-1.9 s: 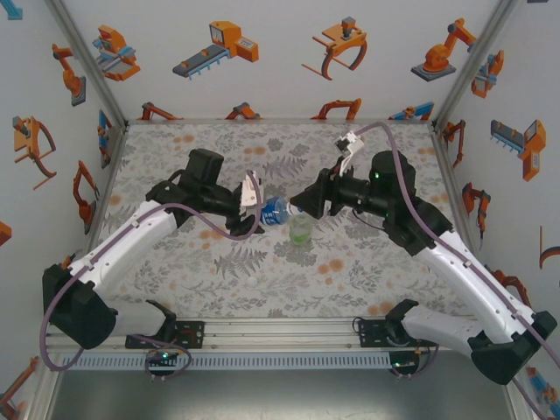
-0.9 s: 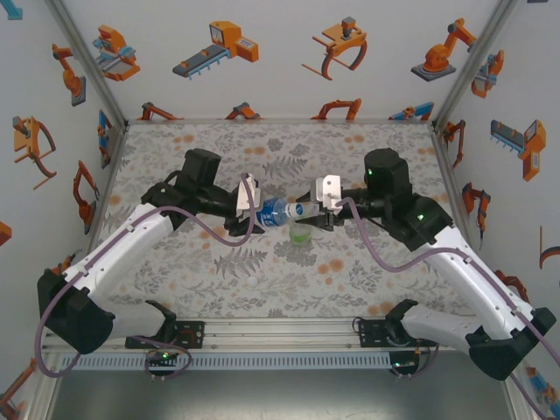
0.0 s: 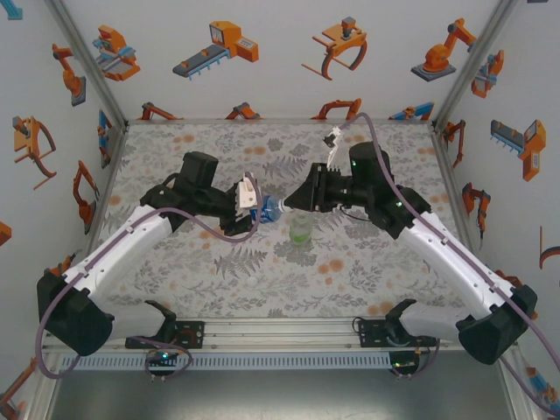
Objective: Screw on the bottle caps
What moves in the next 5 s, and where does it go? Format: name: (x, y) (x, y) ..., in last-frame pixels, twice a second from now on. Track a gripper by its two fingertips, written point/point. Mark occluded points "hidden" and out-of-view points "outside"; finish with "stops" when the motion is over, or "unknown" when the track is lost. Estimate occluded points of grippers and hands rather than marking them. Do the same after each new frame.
robot's right gripper: (288, 185)/(294, 186) (288, 182)/(297, 185) (290, 205)/(294, 185) (292, 219)/(290, 199) (289, 219)/(287, 206) (286, 189)/(292, 186) (290, 182)/(296, 186) (290, 179)/(297, 182) (286, 180)/(297, 184) (289, 190)/(303, 176) (292, 220)/(293, 195)

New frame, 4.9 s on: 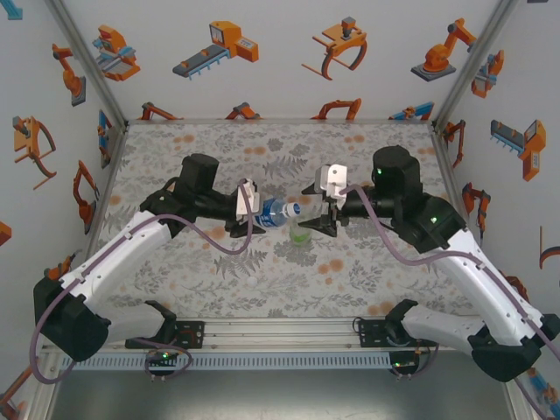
robot's right gripper: (294, 217)/(296, 190) (289, 221)/(288, 201) (284, 211)/(286, 199) (283, 185)/(290, 187) (283, 183)/(297, 185) (288, 207)/(293, 185) (289, 222)/(288, 200) (287, 222)/(286, 206) (286, 219)/(285, 206) (285, 194)/(291, 191) (289, 189)/(296, 193)

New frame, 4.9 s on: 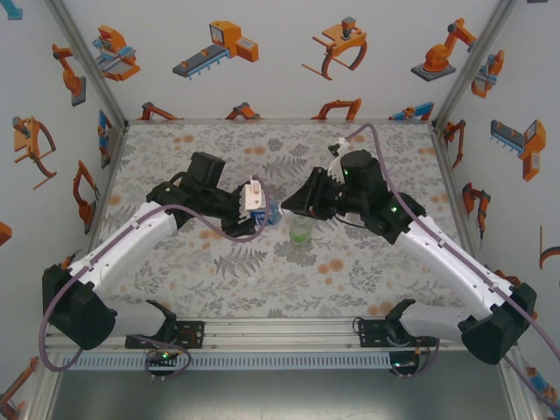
robot's left gripper: (266, 208)/(266, 227) (272, 207)/(271, 227) (275, 211)/(273, 231) (276, 214)/(272, 234) (276, 215)/(272, 235) (270, 204)/(270, 224) (270, 202)/(271, 221) (275, 210)/(273, 230) (277, 216)/(272, 236) (276, 217)/(272, 237) (270, 202)/(270, 222)
robot's right gripper: (289, 190)/(296, 194) (293, 186)/(308, 179) (293, 220)/(297, 195) (290, 218)/(292, 198) (288, 218)/(288, 204) (292, 186)/(298, 186) (291, 180)/(303, 185) (298, 195)/(308, 175) (293, 228)/(292, 206) (289, 220)/(289, 206) (297, 185)/(303, 186)

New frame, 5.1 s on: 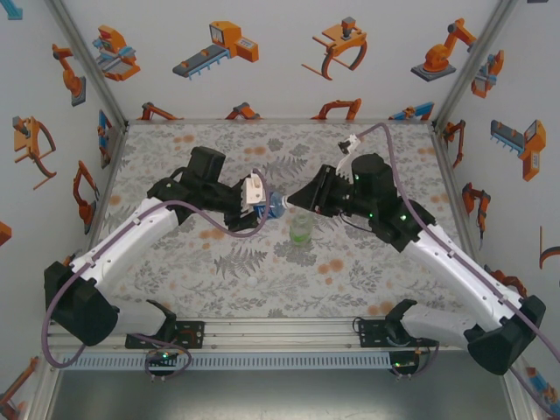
clear bottle with blue label: (264, 207) (264, 207) (266, 210) (266, 214) (265, 213) (262, 207) (259, 202) (262, 209) (265, 217) (265, 219) (263, 207)
white and blue bottle cap: (290, 201) (290, 199) (291, 204) (292, 209) (290, 208) (286, 200) (283, 192) (287, 201) (291, 212) (291, 213) (289, 200)
robot's left gripper: (269, 201)/(269, 220) (268, 199)/(269, 218) (271, 203)/(271, 222) (274, 209)/(271, 229) (274, 210)/(271, 230) (265, 196)/(266, 216) (262, 192)/(265, 211) (268, 195)/(268, 214) (275, 211)/(270, 231) (275, 213)/(270, 234) (269, 202)/(268, 222)
robot's right gripper: (296, 183)/(303, 186) (296, 179)/(304, 181) (294, 199)/(300, 184) (288, 214)/(289, 194) (287, 211)/(287, 201) (291, 176)/(294, 176) (292, 170)/(297, 173) (289, 178)/(298, 167) (288, 214)/(288, 192) (287, 218)/(286, 200) (288, 192)/(293, 185)

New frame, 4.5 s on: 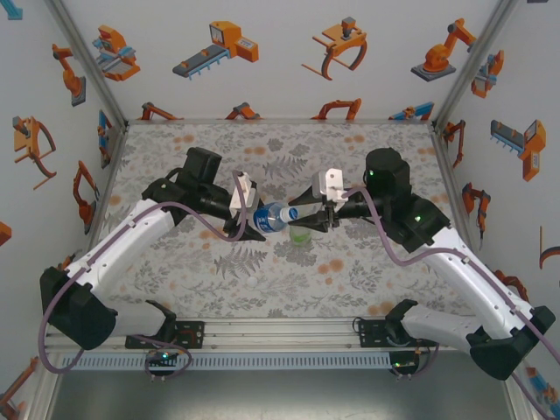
clear bottle with blue label: (265, 219) (263, 207) (261, 201) (263, 204) (266, 213) (267, 220) (267, 222) (266, 212) (267, 205) (267, 211) (268, 219)
white and blue bottle cap: (291, 213) (289, 200) (286, 193) (288, 196) (291, 209) (292, 217) (292, 219) (291, 206) (291, 197) (292, 205) (293, 216)
robot's left gripper: (275, 213)/(270, 234) (269, 202)/(268, 222) (261, 191)/(264, 210) (264, 191)/(267, 211) (272, 209)/(269, 229) (274, 215)/(270, 235) (275, 217)/(270, 237) (271, 205)/(270, 225) (267, 195)/(270, 215) (270, 195)/(271, 215) (278, 215)/(271, 235)
robot's right gripper: (287, 218)/(286, 201) (288, 191)/(293, 185) (292, 175)/(297, 180) (298, 172)/(307, 173) (294, 204)/(299, 185) (291, 223)/(291, 203) (290, 220)/(291, 207) (292, 192)/(298, 186) (300, 180)/(306, 184) (297, 182)/(306, 177) (295, 220)/(297, 197)

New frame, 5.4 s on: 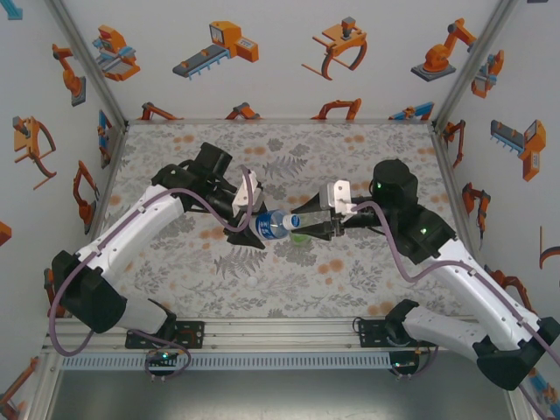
clear bottle with blue label: (267, 225) (264, 224) (265, 206) (277, 190) (313, 176) (332, 174) stops
white and blue bottle cap: (292, 221) (290, 219) (290, 198) (299, 181) (326, 163) (340, 158) (341, 157) (341, 157) hidden (341, 157) (341, 157)
robot's left gripper: (278, 222)/(270, 240) (276, 221)/(269, 239) (269, 198)/(270, 218) (263, 178)/(270, 212) (237, 154)/(256, 183) (200, 142)/(228, 153) (207, 152)/(232, 161) (215, 154)/(237, 162) (215, 153)/(238, 163) (211, 159)/(236, 168) (219, 161)/(243, 164)
robot's right gripper: (291, 227)/(290, 210) (287, 220)/(287, 206) (295, 181)/(302, 180) (306, 164)/(313, 167) (324, 145)/(333, 146) (337, 144)/(346, 143) (334, 145)/(347, 143) (332, 142)/(350, 139) (317, 167)/(330, 160) (290, 200)/(310, 189) (288, 217)/(306, 209)

